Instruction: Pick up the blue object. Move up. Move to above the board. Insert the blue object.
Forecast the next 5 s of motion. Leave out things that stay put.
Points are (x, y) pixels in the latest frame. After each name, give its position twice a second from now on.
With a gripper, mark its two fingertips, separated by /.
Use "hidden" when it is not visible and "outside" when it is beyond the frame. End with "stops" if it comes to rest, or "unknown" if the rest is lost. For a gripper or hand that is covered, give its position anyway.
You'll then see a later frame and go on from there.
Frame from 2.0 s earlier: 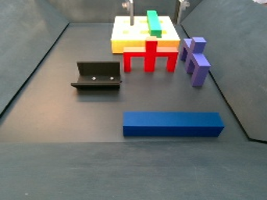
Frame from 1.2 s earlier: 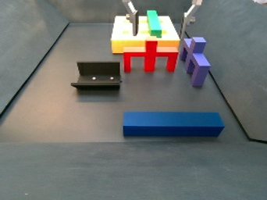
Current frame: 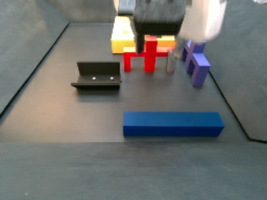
long blue block: (173, 124) (173, 124) (173, 124) (173, 124) (173, 124) (173, 124) (173, 124) (172, 122) (172, 121) (172, 118) (175, 101)
gripper: (139, 51)/(168, 66) (148, 66)/(169, 86) (153, 75)/(167, 99) (160, 85)/(171, 114) (163, 95)/(173, 125) (168, 101)/(177, 131) (169, 105)/(177, 134) (170, 111)/(174, 124) (170, 111)/(174, 124) (172, 111)/(175, 124) (175, 98)/(180, 111)

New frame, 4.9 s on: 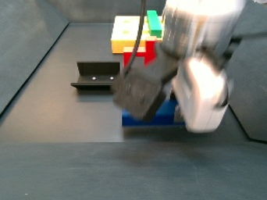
long blue block: (173, 112) (186, 57) (199, 2) hidden hidden hidden hidden hidden hidden (135, 4) (134, 10)
gripper: (173, 103)/(177, 116) (185, 61)/(192, 74) outside outside outside outside outside outside outside outside (126, 4)/(136, 4)

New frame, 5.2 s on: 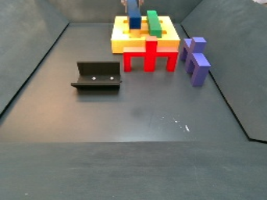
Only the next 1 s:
long blue block: (134, 13) (132, 22) (134, 22)
gripper: (126, 10)/(136, 10) (125, 18)/(134, 18) (127, 19)/(137, 19)

